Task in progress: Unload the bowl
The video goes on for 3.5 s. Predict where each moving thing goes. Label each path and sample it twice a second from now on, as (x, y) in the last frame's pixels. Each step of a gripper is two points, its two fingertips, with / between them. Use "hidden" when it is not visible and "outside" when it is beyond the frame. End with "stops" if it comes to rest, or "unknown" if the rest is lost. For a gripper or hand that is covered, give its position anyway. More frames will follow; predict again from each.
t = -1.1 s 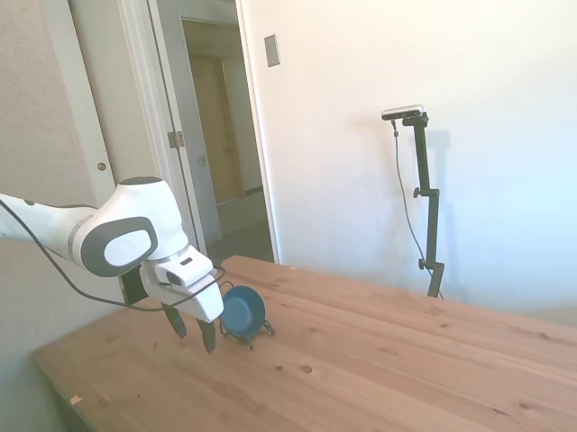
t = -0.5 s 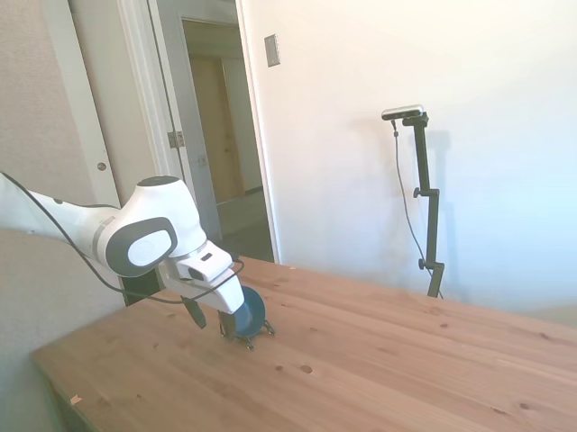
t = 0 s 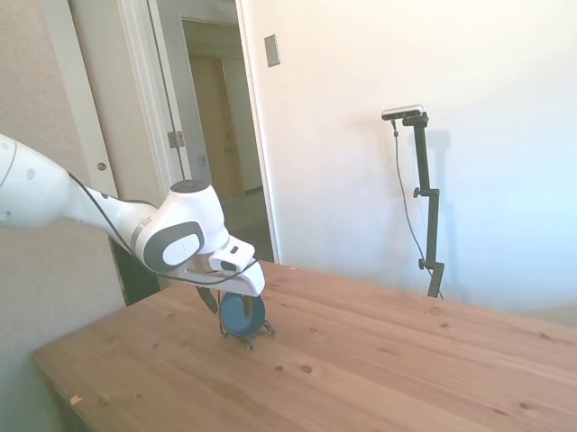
blue bowl: (242, 312) (242, 312) (242, 312) (243, 312) (242, 307) (239, 318) (236, 354) (234, 382)
robot gripper: (215, 313)/(247, 319) (212, 315)/(245, 318) (214, 316)/(239, 316) (218, 318)/(229, 318) (218, 308)/(223, 307) (214, 312)/(219, 311) (210, 348)/(216, 349) (207, 377)/(214, 380)

